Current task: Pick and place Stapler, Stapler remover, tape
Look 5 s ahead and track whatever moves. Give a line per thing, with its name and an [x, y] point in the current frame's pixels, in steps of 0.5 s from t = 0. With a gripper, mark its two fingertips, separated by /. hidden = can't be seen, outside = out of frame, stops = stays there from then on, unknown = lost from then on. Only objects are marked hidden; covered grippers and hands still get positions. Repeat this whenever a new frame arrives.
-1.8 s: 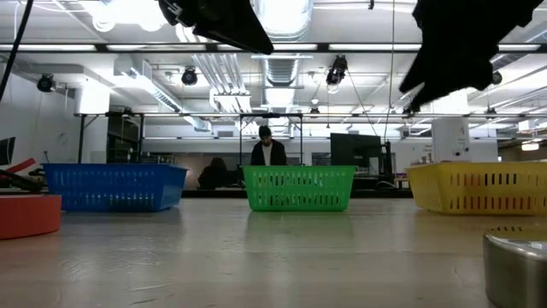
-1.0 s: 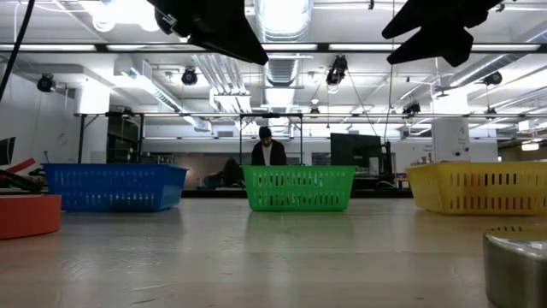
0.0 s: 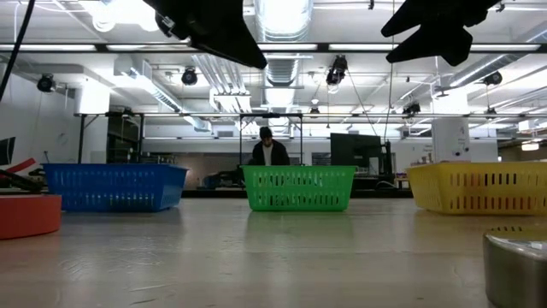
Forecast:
red tape roll: [19, 216] [19, 216] [19, 216] [20, 216] [25, 214] [51, 187] [172, 115] [249, 59] [269, 38] stops
robot's left gripper: [251, 61]/[261, 61] [175, 131]/[175, 128] [47, 159]/[20, 158] [28, 192]/[6, 193] [37, 190]/[20, 189] [63, 200]/[59, 200] [169, 137]/[170, 136] [247, 43]/[251, 42] [255, 32]/[259, 31] stops
robot's right gripper: [384, 37]/[388, 59] [387, 30]/[390, 55] [386, 29]/[389, 54] [386, 28]/[389, 53] [385, 28]/[389, 53] [384, 34]/[389, 59] [372, 30]/[377, 55] [345, 12]/[353, 43] outside/[314, 28] [279, 18]/[295, 50] [266, 15]/[278, 40]

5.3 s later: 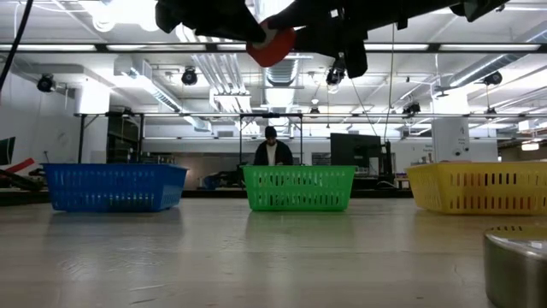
red tape roll: [271, 42] [309, 60] [411, 99] [502, 127] [514, 156] [519, 166] stops
robot's left gripper: [256, 33]/[260, 32] [254, 34]/[263, 31] [254, 34]/[263, 31] [255, 35]/[264, 31] [254, 36]/[264, 32] [255, 38]/[264, 34] [252, 69]/[258, 65] [124, 139]/[124, 127] outside outside outside
robot's right gripper: [269, 27]/[277, 41] [298, 54]/[304, 62] [407, 89]/[407, 97] [503, 118]/[498, 122] [525, 154]/[515, 153] [513, 153]/[501, 151] [500, 137]/[492, 136] [430, 61]/[426, 79] [401, 36]/[396, 57] stops

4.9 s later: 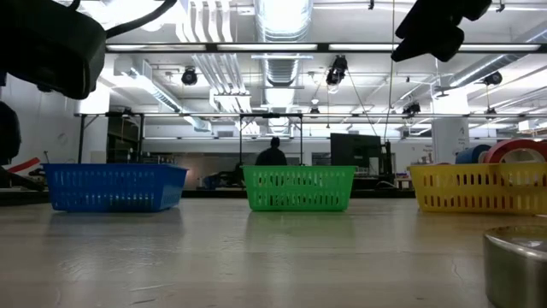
light blue stapler: hidden hidden [253, 151] [262, 163] [277, 184] [286, 197] stops
robot's left gripper: outside outside [180, 166]/[180, 166] [276, 112]/[277, 112] [276, 135]/[278, 135] [283, 126]/[289, 123] [255, 31]/[255, 31] [155, 23]/[154, 20] [121, 35]/[119, 32] [98, 17]/[95, 14] [116, 38]/[114, 36]
robot's right gripper: [398, 40]/[394, 59] [398, 38]/[393, 58] [395, 39]/[391, 58] [391, 39]/[388, 58] [389, 47]/[387, 64] [391, 61]/[390, 77] [377, 45]/[377, 46] [414, 4]/[414, 4] [462, 5]/[462, 5] outside [492, 25]/[492, 25]

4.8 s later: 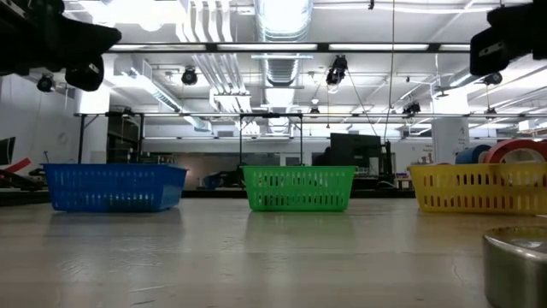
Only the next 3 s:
robot's right gripper: [492, 14]/[492, 14] [491, 29]/[491, 29] stops

